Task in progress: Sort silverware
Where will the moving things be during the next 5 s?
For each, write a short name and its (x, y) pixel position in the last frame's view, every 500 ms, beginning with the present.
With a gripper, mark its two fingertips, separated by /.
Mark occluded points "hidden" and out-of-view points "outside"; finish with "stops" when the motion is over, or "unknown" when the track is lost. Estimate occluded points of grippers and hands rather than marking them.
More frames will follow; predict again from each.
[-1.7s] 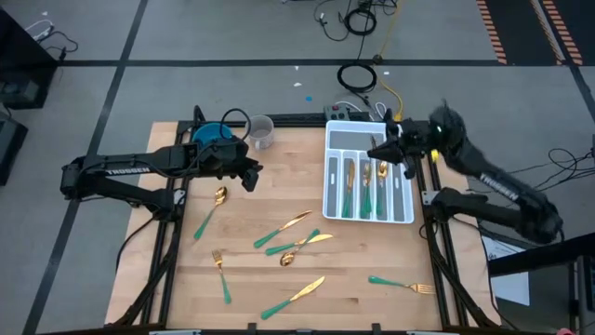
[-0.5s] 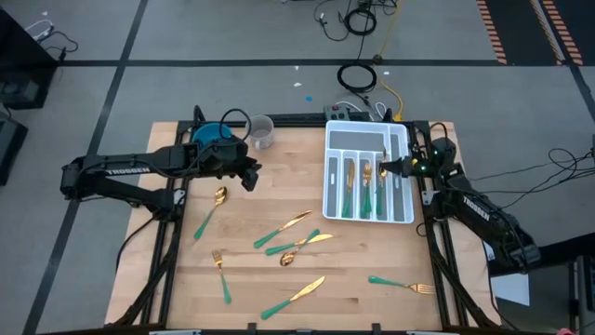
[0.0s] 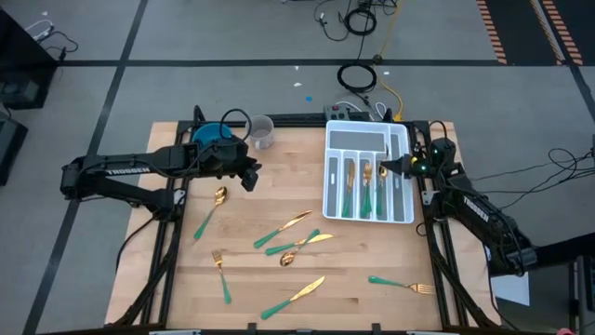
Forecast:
gold spoon with green handle: (385, 168) (397, 162) (403, 166) (397, 178) (392, 177) (390, 180) (388, 183) (386, 186) stops
robot's right gripper: (381, 165)/(381, 165) (383, 148)/(383, 148) (404, 165)/(404, 165) (390, 171)/(390, 171) (389, 172)/(389, 172) (388, 174)/(388, 174) (388, 174)/(388, 174) (383, 178)/(383, 178) (383, 180)/(384, 180) (383, 179)/(385, 180) (384, 158)/(388, 158)

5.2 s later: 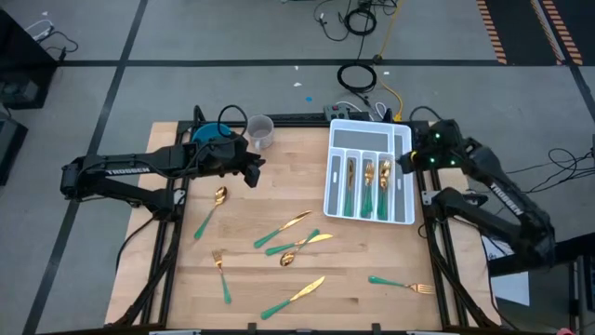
robot's right gripper: (396, 161)/(401, 160) (388, 186)/(394, 183) (384, 192)/(390, 190) (380, 196)/(387, 193) (382, 195)/(382, 195) (382, 193)/(382, 193) (381, 184)/(385, 182) (381, 189)/(389, 185) (384, 189)/(386, 188) (385, 188)/(385, 188) (376, 182)/(383, 178)

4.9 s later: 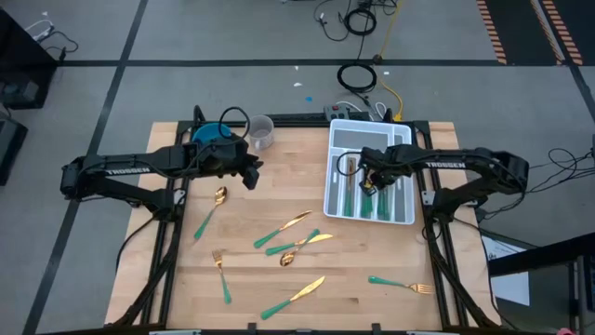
robot's right gripper: (376, 182)/(380, 179) (380, 183)/(389, 177) (380, 185)/(388, 180) (380, 186)/(387, 181) (385, 184)/(386, 184) (386, 182)/(386, 181) (383, 179)/(383, 179) (380, 179)/(380, 179) (386, 178)/(386, 178) stops

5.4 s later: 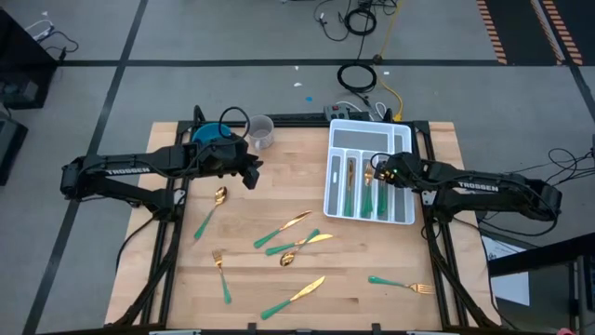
robot's left gripper: (258, 158)/(263, 163) (258, 158)/(263, 163) (258, 158)/(263, 163) (263, 166)/(266, 171) (262, 203)/(266, 209) (265, 224)/(269, 229) (268, 229)/(272, 235) (265, 234)/(269, 240) (269, 231)/(272, 237) (268, 236)/(269, 238) (272, 230)/(272, 231)
robot's right gripper: (385, 176)/(386, 176) (381, 168)/(384, 168) (376, 159)/(378, 158) (379, 219)/(381, 217) (366, 225)/(368, 222) (365, 224)/(367, 221) (366, 225)/(367, 222) (364, 231)/(368, 224) stops

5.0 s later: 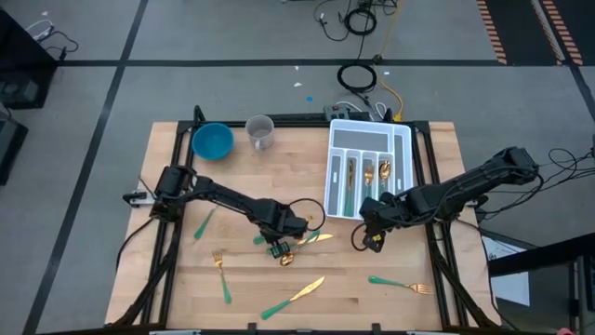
gold knife with green handle: (284, 229) (284, 227) (285, 225) (285, 224) (286, 226) (280, 218) (270, 205) (268, 202) stops
robot's left gripper: (272, 230)/(272, 231) (277, 225)/(277, 226) (276, 220)/(279, 229) (274, 220)/(278, 228) (271, 230)/(273, 236) (273, 229)/(274, 230) (273, 228)/(273, 228) (263, 198)/(264, 203) (253, 197)/(256, 205) stops
robot's right gripper: (364, 232)/(367, 224) (365, 217)/(369, 210) (370, 216)/(375, 205) (372, 216)/(377, 204) stops

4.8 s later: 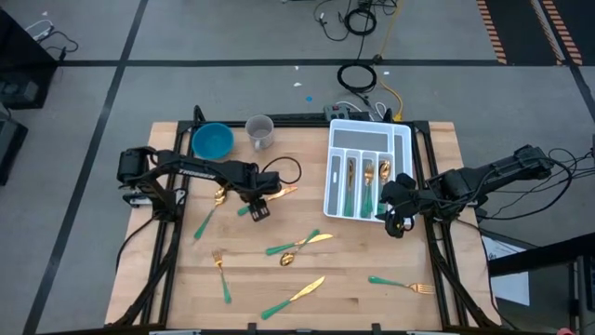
robot's left gripper: (254, 195)/(258, 205) (255, 199)/(259, 210) (256, 205)/(256, 206) (256, 201)/(256, 202) (243, 202)/(244, 204) (243, 202)/(248, 210) (247, 203)/(251, 211) (246, 200)/(251, 208) (252, 201)/(257, 209) (243, 205)/(247, 213) (244, 208)/(247, 215)

